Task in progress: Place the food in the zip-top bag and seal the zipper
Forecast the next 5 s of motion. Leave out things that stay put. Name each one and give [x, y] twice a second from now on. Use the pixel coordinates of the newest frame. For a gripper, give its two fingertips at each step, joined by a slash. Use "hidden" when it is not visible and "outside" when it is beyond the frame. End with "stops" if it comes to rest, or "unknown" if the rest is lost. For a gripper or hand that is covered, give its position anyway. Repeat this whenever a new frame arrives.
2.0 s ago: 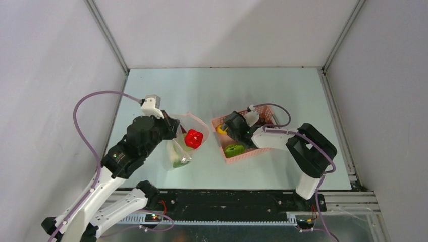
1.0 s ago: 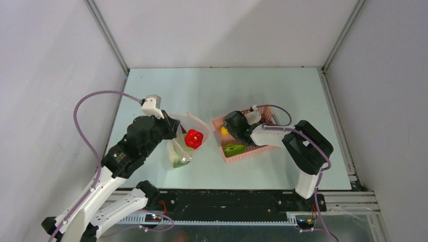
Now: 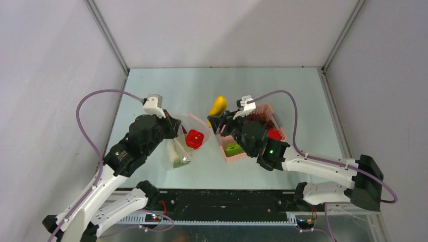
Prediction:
yellow squash: [217, 111] [194, 120] [189, 134] [187, 141] [187, 142] [187, 142] [186, 142] [184, 142] [182, 142] [181, 143] [179, 145]
red bell pepper: [194, 138] [194, 138] [194, 138] [194, 138] [194, 139] [196, 141] [196, 146] [195, 148] [193, 148] [192, 150] [191, 153]
green and white leafy vegetable: [179, 153] [179, 153] [179, 153] [179, 153] [179, 153] [185, 153] [202, 154] [201, 150] [193, 147] [194, 151] [195, 156]
dark purple fruit: [181, 130] hidden hidden hidden hidden hidden hidden [193, 128] [193, 126] [194, 127] [194, 130]
left gripper: [181, 120]/[181, 122] [181, 120]/[181, 122] [181, 120]/[181, 122] [179, 120]/[180, 122] [179, 120]/[180, 122] [179, 120]/[179, 122] [178, 118]/[178, 120] [172, 118]/[173, 120] [170, 117]/[170, 119] [170, 121]/[171, 123] [168, 126]/[169, 128]
right gripper: [209, 118]/[215, 132] [195, 124]/[190, 133] [193, 125]/[183, 137] [198, 124]/[185, 137] [203, 124]/[199, 138] [200, 127]/[207, 137] [193, 121]/[196, 126] [198, 121]/[199, 123] [203, 121]/[205, 123] [199, 120]/[200, 122] [195, 119]/[197, 121]

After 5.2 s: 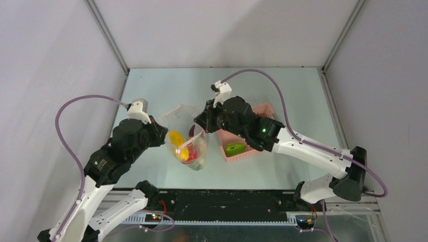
clear zip-top bag: [186, 133] [172, 131] [176, 133] stops
yellow squash: [179, 145] [170, 135] [182, 137] stops
bunch of dark red grapes: hidden hidden hidden [258, 122] [255, 121] [245, 118] [236, 115] [224, 115] [207, 123] [191, 131] [188, 131]
red apple: hidden hidden [272, 136] [272, 136] [270, 135] [266, 132] [263, 128] [261, 126] [263, 127] stops
red bell pepper: [191, 154] [163, 145] [175, 147] [178, 148] [179, 148] [179, 148] [179, 148] [179, 149] stops
green and white leafy vegetable: [196, 158] [154, 145] [161, 147] stops
dark purple fruit: [195, 132] [172, 123] [178, 128] [179, 128] [179, 128] [179, 128] [179, 128] [179, 128] hidden hidden hidden
left gripper: [167, 128]/[168, 130] [165, 116]/[166, 118] [172, 115]/[173, 118] [176, 117]/[176, 119] [177, 117]/[177, 119] [177, 117]/[178, 119] [177, 117]/[178, 119] [178, 117]/[178, 119] stops
right gripper: [194, 119]/[195, 121] [195, 122]/[207, 132] [222, 118]/[234, 127] [243, 118]/[256, 123] [242, 120]/[252, 125] [238, 117]/[246, 121] [234, 113]/[240, 116] [226, 113]/[230, 117] [209, 122]/[212, 125] [192, 130]/[195, 134] [189, 129]/[192, 132]

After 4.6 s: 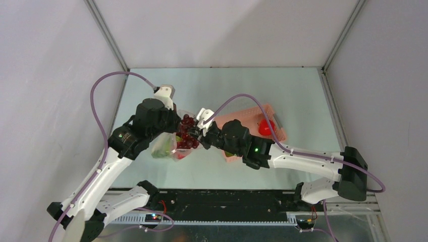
bunch of dark red grapes: [188, 132] [188, 130] [188, 134] [190, 135] [192, 136] [193, 138] stops
red apple: [266, 128] [267, 127] [267, 127] [268, 127] [267, 128] [266, 129] [266, 130] [266, 130] [266, 131] [267, 132] [244, 126]
right gripper: [189, 132]/[192, 135] [189, 128]/[192, 131] [187, 132]/[189, 135] [189, 133]/[193, 137] [203, 129]/[210, 135] [223, 127]/[234, 132] [244, 124]/[258, 129] [252, 125]/[271, 131] [255, 128]/[275, 134] [257, 128]/[276, 136] [234, 127]/[249, 138]

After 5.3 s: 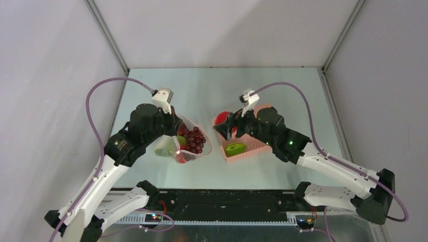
red apple: [225, 122] [194, 129] [186, 129] [186, 132] [185, 135] [182, 136] [182, 139] [181, 136] stops
right gripper: [215, 127]/[228, 140] [187, 138]/[203, 148] [179, 136]/[192, 146] [179, 139]/[192, 149] [181, 142]/[194, 152] [186, 140]/[197, 154] [184, 135]/[191, 146] [205, 129]/[217, 141] [235, 129]/[244, 137] [224, 141]/[237, 151] [223, 142]/[238, 152]

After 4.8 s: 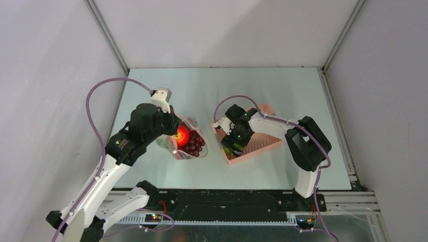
green starfruit: [233, 148] [230, 144] [232, 138] [229, 130] [201, 135] [190, 137] [192, 131] [192, 126] [193, 126] [194, 132] [193, 133]
green and white leafy vegetable: [167, 142] [167, 142] [167, 142] [167, 142] [167, 142] [167, 142] [165, 143] [165, 149] [163, 148] [165, 152] [165, 152]
right gripper: [223, 144]/[239, 154] [223, 138]/[237, 149] [227, 133]/[241, 146] [231, 126]/[239, 146] [206, 127]/[207, 150] [196, 127]/[195, 151] [194, 122]/[196, 144] [191, 119]/[196, 139] [191, 119]/[196, 137] [188, 129]/[196, 143] [200, 131]/[206, 143]

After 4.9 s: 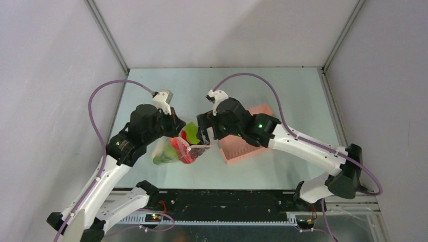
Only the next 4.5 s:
clear zip-top bag: [182, 142] [183, 140] [189, 134] [192, 129] [189, 131] [197, 132] [199, 131] [201, 129] stops
bunch of dark red grapes: [199, 142] [198, 141] [195, 134] [192, 127] [193, 126] [200, 124] [201, 123] [203, 121] stops
red apple: [181, 141] [182, 141] [186, 140] [187, 138] [184, 136] [188, 138] [189, 137] [190, 135] stops
green starfruit: [193, 133] [191, 132] [187, 128] [181, 125] [180, 124] [189, 124] stops
red bell pepper: [187, 154] [189, 153] [196, 149] [200, 144] [193, 144] [201, 145] [203, 143] [206, 141] [209, 140] [210, 141]
green and white leafy vegetable: [165, 152] [168, 152] [180, 152] [188, 152] [188, 154] [192, 156] [193, 156] [194, 156] stops
left gripper: [185, 122]/[186, 124] [184, 121]/[185, 123] [184, 118]/[184, 120] [178, 115]/[179, 117] [180, 111]/[181, 113] [178, 108]/[194, 123] [177, 124]/[192, 133] [187, 121]/[201, 135] [192, 122]/[205, 136] [194, 126]/[205, 138]
right gripper: [198, 131]/[205, 144] [211, 131]/[216, 137] [204, 123]/[206, 127] [200, 118]/[201, 119] [197, 116]/[199, 118] [209, 114]/[211, 116] [212, 112]/[213, 114] [215, 108]/[216, 110] stops

